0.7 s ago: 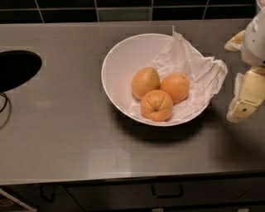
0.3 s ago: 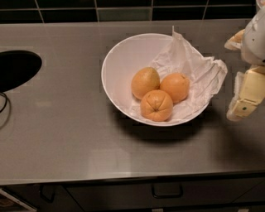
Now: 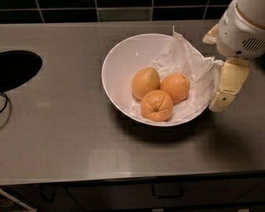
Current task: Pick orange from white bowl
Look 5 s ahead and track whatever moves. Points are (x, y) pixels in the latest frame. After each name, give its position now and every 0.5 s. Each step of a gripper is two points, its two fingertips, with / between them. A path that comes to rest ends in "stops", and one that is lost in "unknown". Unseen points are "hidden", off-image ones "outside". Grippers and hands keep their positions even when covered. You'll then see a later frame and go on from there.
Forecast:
robot gripper: (215, 109)/(204, 41) (195, 100)/(179, 37) (191, 95)/(169, 39) (189, 93)/(169, 43) (187, 94)/(169, 47) (186, 95)/(169, 51) (185, 96)/(169, 55) (183, 99)/(167, 61) (182, 100)/(167, 65) (182, 102)/(167, 68) (181, 103)/(167, 70)

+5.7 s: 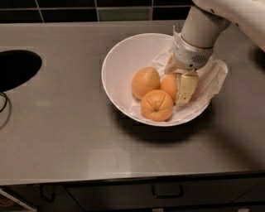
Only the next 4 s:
orange: (175, 88) (175, 89) (175, 89) (175, 89) (176, 89) (176, 90) (177, 87) (177, 81) (178, 76)
robot gripper: (180, 104)/(166, 72) (179, 103)/(165, 74) (178, 103)/(165, 75) (178, 103)/(165, 75) (178, 103)/(166, 77) (178, 103)/(166, 78) (179, 101)/(167, 75) (181, 96)/(168, 69) (181, 91)/(168, 63)

